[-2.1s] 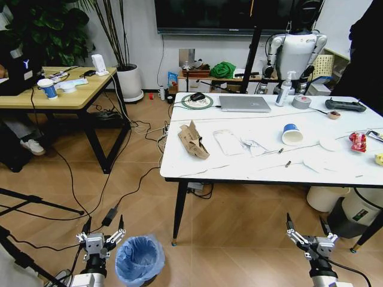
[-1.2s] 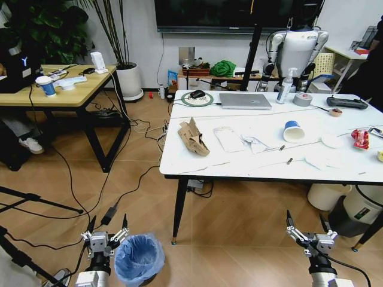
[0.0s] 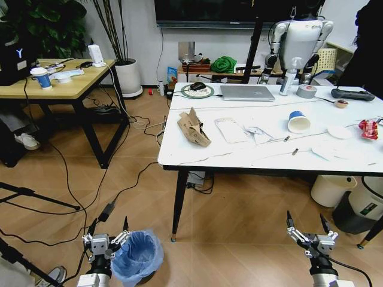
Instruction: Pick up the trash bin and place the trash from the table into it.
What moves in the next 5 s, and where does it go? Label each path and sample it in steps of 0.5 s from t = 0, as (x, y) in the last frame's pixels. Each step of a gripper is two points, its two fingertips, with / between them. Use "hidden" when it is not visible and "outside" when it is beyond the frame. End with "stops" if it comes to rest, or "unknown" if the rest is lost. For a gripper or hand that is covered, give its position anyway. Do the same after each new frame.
trash bin with blue liner: (138, 258) (137, 257) (136, 256) (135, 254) (134, 253) (133, 251) (131, 250) (130, 248) stops
crumpled brown paper bag: (193, 129) (194, 124) (194, 120) (194, 115) (194, 110) (194, 106) (194, 100) (194, 95) (195, 90) (195, 85) (195, 86)
crumpled white paper: (260, 133) (261, 128) (263, 124) (264, 120) (266, 115) (268, 110) (269, 105) (271, 100) (272, 95) (274, 91) (274, 91)
flat white plastic wrapper: (231, 130) (232, 126) (233, 122) (234, 118) (235, 113) (236, 109) (237, 104) (238, 99) (239, 94) (240, 90) (240, 90)
robot's left gripper: (98, 221)/(125, 218) (97, 222)/(124, 219) (97, 226)/(124, 223) (97, 228)/(125, 225) (100, 224)/(127, 221) (111, 222)/(136, 220) (108, 227)/(134, 226) (105, 232)/(131, 231) (101, 234)/(127, 233) (90, 239)/(117, 237) (80, 230)/(105, 228)
robot's right gripper: (318, 216)/(291, 214) (318, 216)/(290, 214) (316, 219)/(289, 217) (314, 218)/(286, 216) (313, 217)/(286, 216) (325, 222)/(296, 220) (315, 223)/(287, 221) (308, 220)/(281, 220) (309, 220)/(282, 220) (310, 221)/(283, 220) (295, 230)/(270, 227)

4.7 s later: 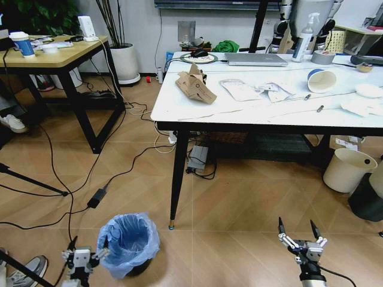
trash bin with blue liner: (129, 246) (129, 246) (129, 246) (131, 246) (133, 249) (153, 251) (162, 255) (156, 243) (161, 237) stops
crumpled brown paper bag: (195, 85) (195, 86) (195, 86) (195, 86) (195, 86) (195, 86) (195, 86) (195, 86) (195, 86) (195, 90) (194, 95)
crumpled white paper: (274, 91) (274, 91) (274, 91) (274, 91) (274, 91) (274, 91) (274, 91) (274, 91) (274, 91) (273, 96) (271, 100)
flat white plastic wrapper: (240, 90) (240, 90) (240, 90) (240, 90) (240, 90) (240, 90) (240, 90) (240, 90) (240, 90) (239, 94) (238, 99)
robot's left gripper: (78, 238)/(105, 237) (84, 239)/(108, 236) (85, 245)/(107, 242) (99, 242)/(109, 241) (106, 245)/(106, 245) (126, 239)/(126, 239) (137, 238)/(137, 238) (131, 222)/(131, 222) (135, 216)/(135, 216) (133, 216)/(133, 216) (135, 220)/(135, 220)
robot's right gripper: (309, 222)/(282, 220) (292, 231)/(267, 228) (294, 232)/(269, 229) (296, 231)/(271, 228) (296, 229)/(271, 227) (299, 228)/(273, 226) (306, 227)/(279, 227) (316, 226)/(289, 230) (331, 210)/(303, 218) (327, 212)/(299, 218) (327, 213)/(299, 218)

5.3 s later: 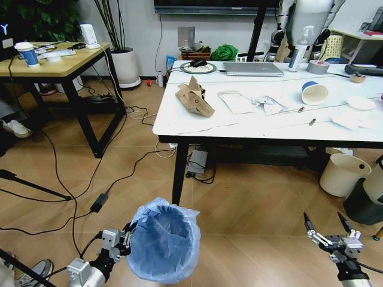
trash bin with blue liner: (163, 242) (163, 240) (167, 243) (166, 244) (170, 244) (172, 243) stops
crumpled brown paper bag: (194, 98) (194, 105) (194, 110) (194, 114) (193, 119) (193, 123) (193, 127) (193, 132) (193, 136) (193, 140) (193, 143)
crumpled white paper: (270, 103) (267, 109) (266, 114) (264, 119) (263, 124) (261, 128) (260, 132) (258, 136) (257, 140) (256, 143) (255, 146)
flat white plastic wrapper: (237, 102) (236, 108) (235, 113) (234, 117) (233, 121) (232, 126) (230, 130) (230, 133) (229, 137) (228, 141) (227, 144)
robot's left gripper: (136, 222)/(136, 222) (135, 222)/(135, 222) (138, 226)/(138, 226) (137, 229)/(137, 229) (139, 229)/(139, 229) stops
robot's right gripper: (337, 214)/(308, 215) (332, 216)/(303, 217) (330, 218)/(302, 220) stops

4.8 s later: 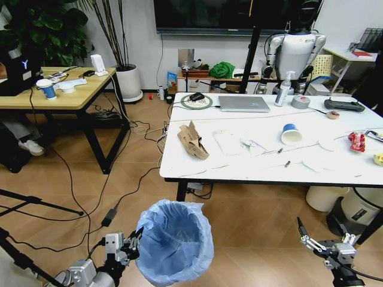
trash bin with blue liner: (174, 243) (173, 243) (172, 242) (171, 242) (167, 246) (159, 248) (153, 247) (152, 246) (153, 245) (154, 245) (157, 242)
crumpled brown paper bag: (193, 142) (192, 144) (192, 147) stops
crumpled white paper: (255, 145) (254, 148) (253, 150) stops
robot's left gripper: (141, 229)/(141, 229) (142, 229)/(142, 229) (141, 230)/(141, 230) (138, 228)/(138, 228) (137, 231)/(137, 231) (126, 234)/(127, 234) (120, 233)/(120, 233) (119, 231)/(120, 231) (121, 231)/(121, 231) stops
robot's right gripper: (331, 217)/(301, 220) (331, 217)/(302, 220) (331, 217)/(302, 220) (323, 212)/(295, 216) (293, 186)/(269, 189) (260, 169)/(240, 173) (224, 160)/(206, 167) (207, 154)/(190, 160) (206, 154)/(189, 161) (198, 153)/(188, 157) (194, 156)/(192, 156)

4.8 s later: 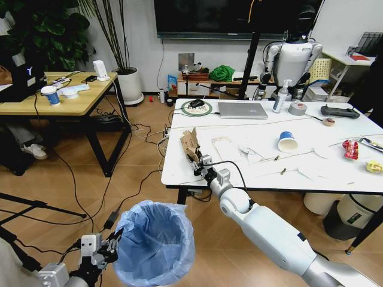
trash bin with blue liner: (154, 244) (161, 239) (169, 234) (174, 232) (176, 233) (182, 232) (186, 231) (181, 231) stops
crumpled brown paper bag: (191, 148) (196, 152) (201, 156) (197, 180) (190, 204) (189, 211) (180, 227) (169, 238) stops
robot's left gripper: (121, 230)/(121, 230) (128, 228)/(128, 228) (143, 222)/(143, 222) (144, 216)/(145, 216) (145, 213)/(145, 213) (153, 216)/(153, 216) (156, 212)/(156, 212) (150, 216)/(150, 216) (148, 216)/(148, 216) stops
robot's right gripper: (194, 154)/(189, 156) (207, 152)/(207, 152) (232, 159)/(232, 159) (214, 202)/(214, 202) (217, 230)/(217, 231) (215, 219)/(215, 229) (216, 211)/(217, 237) (238, 159)/(225, 181) (269, 152)/(250, 156) (263, 145)/(245, 146) (257, 147)/(243, 148)

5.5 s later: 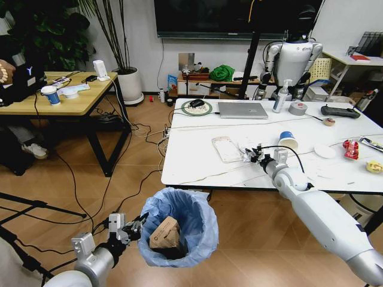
trash bin with blue liner: (178, 227) (181, 225) (184, 223) (186, 222) (186, 223) (186, 223) (185, 224) (184, 225) stops
crumpled brown paper bag: (168, 237) (170, 234) (173, 232) (175, 231) (174, 232) (174, 232) (173, 233) (173, 233) stops
crumpled white paper: (248, 151) (229, 166) (209, 181) (197, 196) (197, 212) (196, 228) (196, 231) (195, 232) (195, 232) stops
robot's left gripper: (146, 215)/(146, 215) (147, 214)/(147, 214) (151, 211)/(152, 211) (153, 207)/(153, 207) (154, 208)/(154, 208) (153, 211)/(153, 211) (151, 212)/(152, 212) stops
robot's right gripper: (252, 149)/(247, 149) (252, 145)/(252, 145) (228, 131)/(228, 131) (191, 197)/(191, 198) (188, 203)/(187, 208) (207, 166)/(196, 179) (233, 148)/(216, 150) (247, 148)/(231, 145) (244, 155)/(229, 152) (237, 154)/(228, 152) (234, 153)/(233, 153)

